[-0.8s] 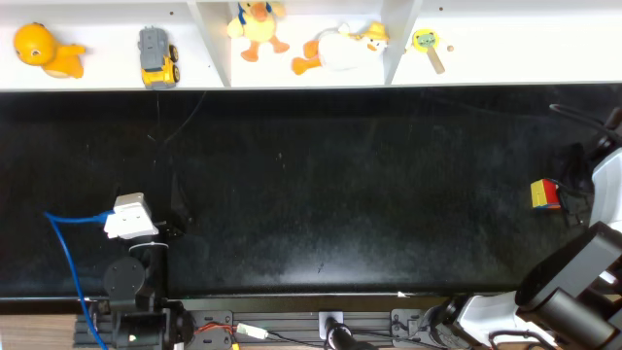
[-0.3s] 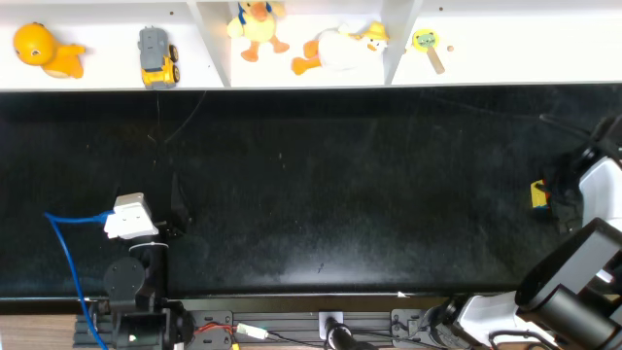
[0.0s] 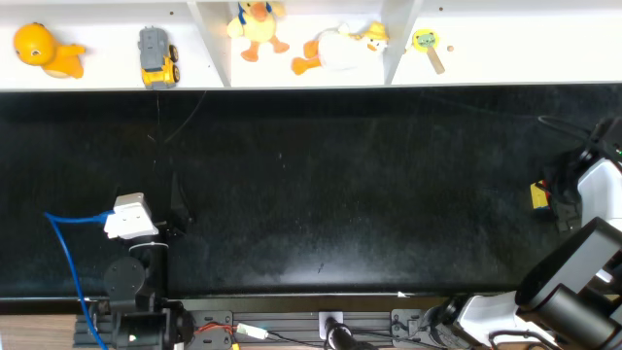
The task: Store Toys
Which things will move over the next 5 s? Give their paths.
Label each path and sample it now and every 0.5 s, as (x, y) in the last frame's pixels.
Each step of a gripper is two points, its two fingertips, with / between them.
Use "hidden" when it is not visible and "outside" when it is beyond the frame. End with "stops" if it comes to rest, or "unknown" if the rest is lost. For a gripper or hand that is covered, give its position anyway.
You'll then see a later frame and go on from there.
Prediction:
multicolored puzzle cube: (546, 194) (546, 194) (545, 194) (550, 187) (558, 175) hidden hidden (546, 87) (549, 65) (545, 34) (534, 40)
right gripper: (537, 172)/(555, 221) (534, 173)/(551, 221) (536, 182)/(549, 213) (542, 174)/(560, 206) (551, 149)/(578, 176) (547, 121)/(576, 136) (536, 94)/(566, 106) (532, 64)/(564, 75) (533, 47)/(565, 52) (529, 18)/(564, 21) (517, 25)/(553, 28)

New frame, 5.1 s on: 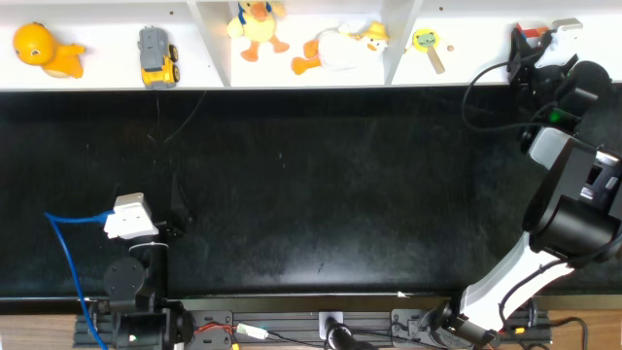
right gripper: (515, 26)/(551, 29) (502, 40)/(560, 34) (510, 69)/(568, 66) (497, 89)/(554, 87) (484, 109)/(541, 108) (467, 132)/(523, 132) (435, 165)/(490, 166) (424, 173)/(478, 176) stops

